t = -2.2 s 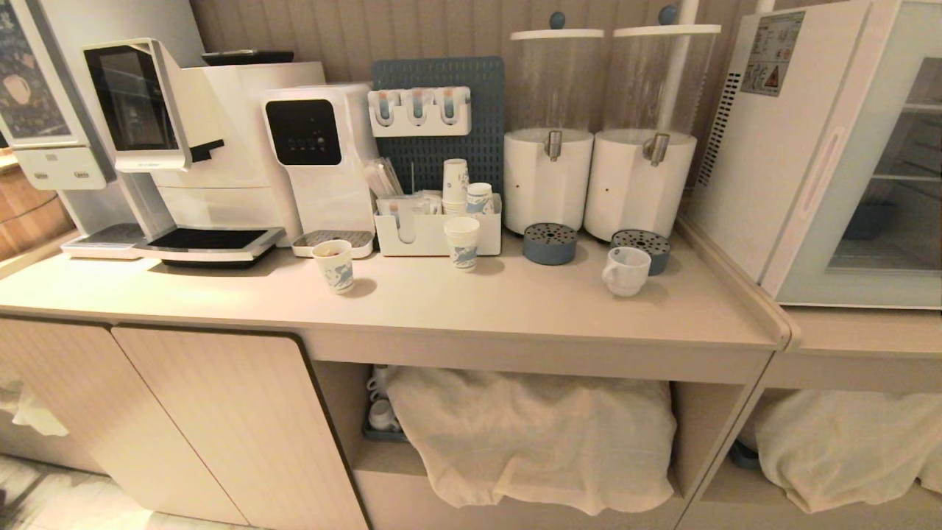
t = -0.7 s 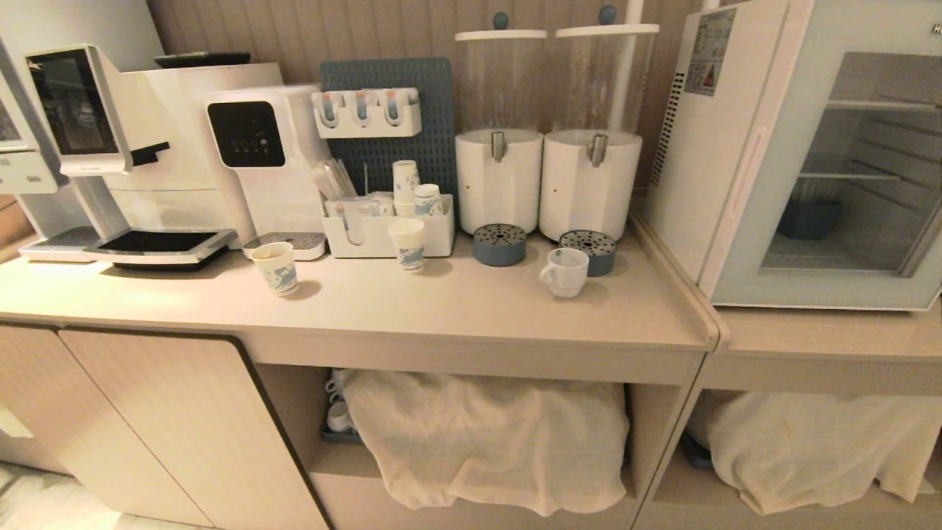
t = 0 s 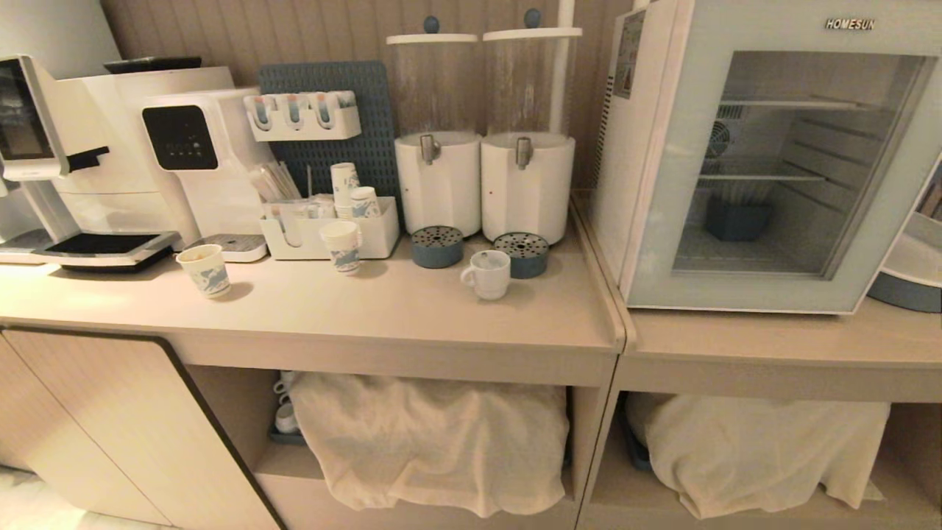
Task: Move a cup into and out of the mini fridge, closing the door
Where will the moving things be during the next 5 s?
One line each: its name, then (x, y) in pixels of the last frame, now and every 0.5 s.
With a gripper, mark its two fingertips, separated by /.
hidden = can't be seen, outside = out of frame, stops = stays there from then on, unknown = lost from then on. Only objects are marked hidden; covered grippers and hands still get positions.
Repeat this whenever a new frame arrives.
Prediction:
white mini fridge door with glass window: (787, 160) (729, 160) (667, 160) (599, 159) (576, 160) (572, 161) (578, 163) (583, 165) stops
robot's left gripper: outside outside outside outside outside outside outside outside outside (101, 183)/(102, 183) (286, 158)/(287, 158)

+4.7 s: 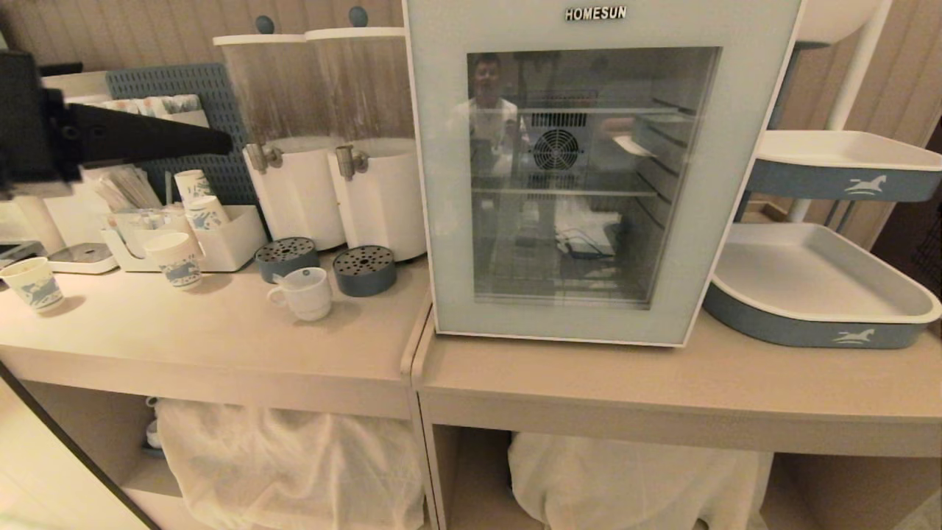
robot's left gripper: (229, 138)/(230, 137) (307, 187)/(307, 188) (359, 225)/(359, 225) (370, 224)/(372, 225) (379, 218)/(385, 222) (398, 219)/(406, 240) (402, 215)/(406, 238) (415, 209)/(417, 233) stops

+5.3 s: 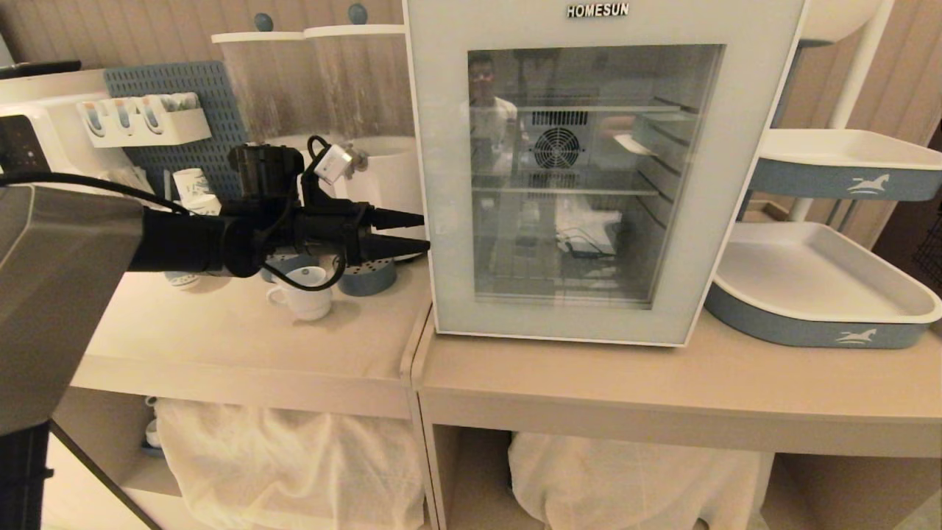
white mini fridge door with glass window: (586, 166) (586, 166) (586, 166) (587, 169) (591, 174) (594, 179) (607, 192) (623, 208) stops
robot's left gripper: (425, 215)/(429, 241) (428, 213)/(431, 235) (437, 213)/(438, 233) (438, 223)/(433, 243) (429, 231)/(419, 255) (434, 258)/(414, 301) (475, 310)/(443, 418) (600, 464)/outside (485, 390)/outside (463, 344)/(446, 527) (480, 336)/(479, 484)

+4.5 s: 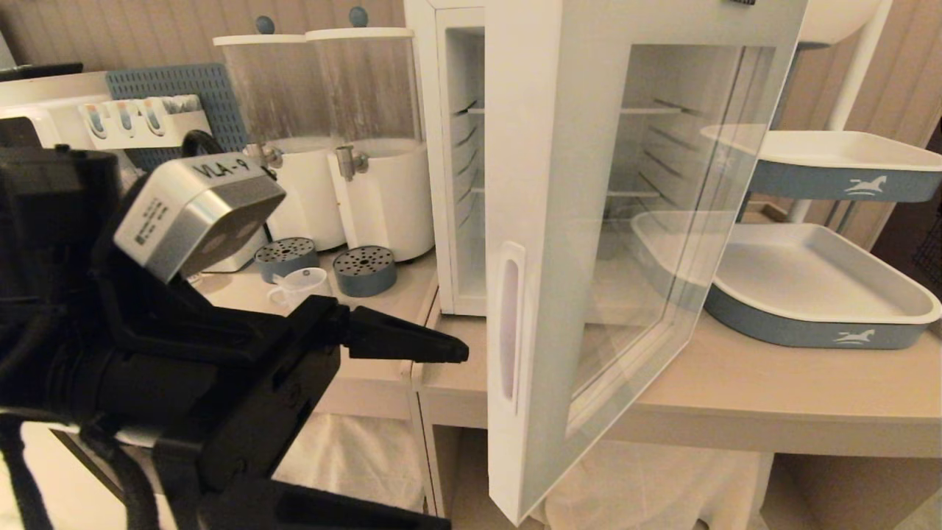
white mini fridge door with glass window: (624, 209) (624, 209) (624, 209) (624, 209) (685, 227) (800, 261) (821, 268) stops
robot's left gripper: (465, 343)/(450, 523) (478, 335)/(477, 480) (471, 322)/(475, 444) (490, 314)/(503, 414) (533, 334)/(553, 458) (654, 421)/outside (618, 492)/outside (482, 468)/outside (374, 451)/outside (182, 452)/(202, 482) outside

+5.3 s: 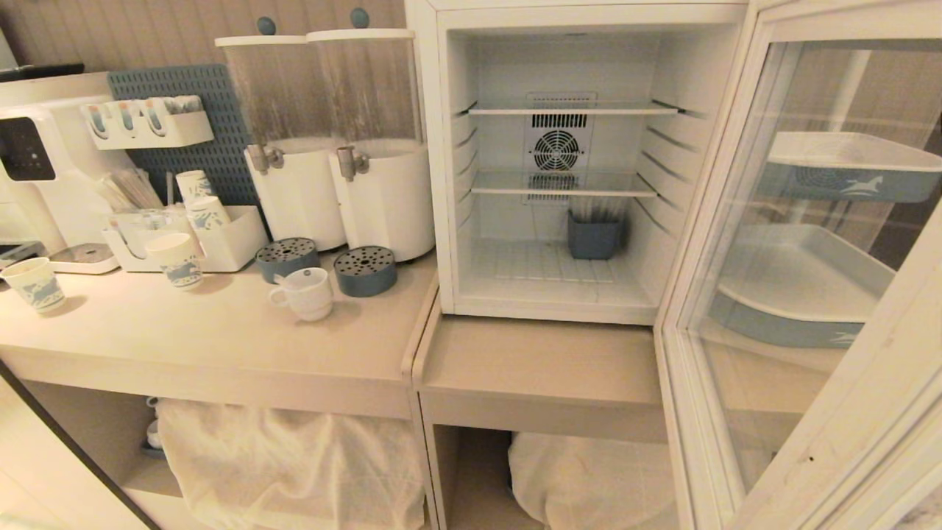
white mini fridge door with glass window: (821, 268) (821, 268) (820, 266) (792, 250) (731, 220) (720, 202) (773, 198) (823, 195) (868, 193) (912, 192) (937, 205)

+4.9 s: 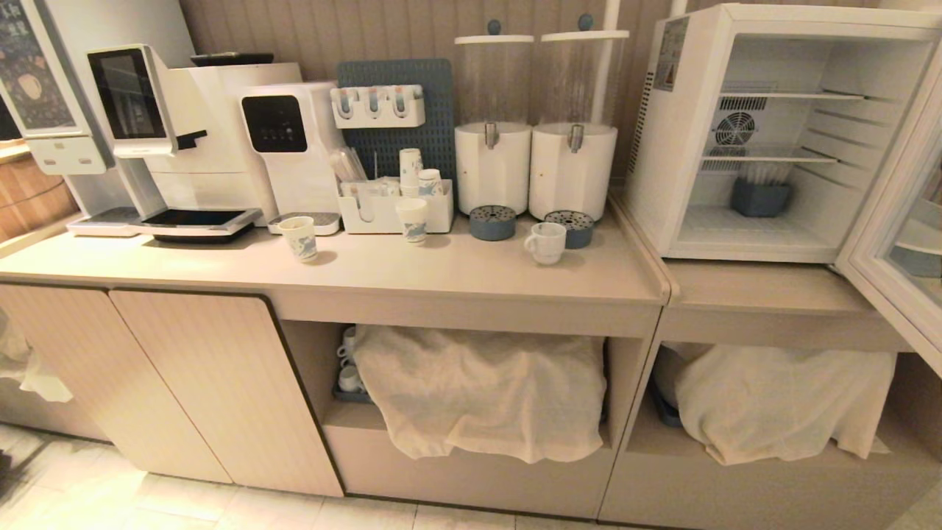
white mini fridge door with glass window: (936, 203) (939, 213) (939, 213) (940, 237) (940, 254) (939, 269) hidden hidden hidden hidden hidden

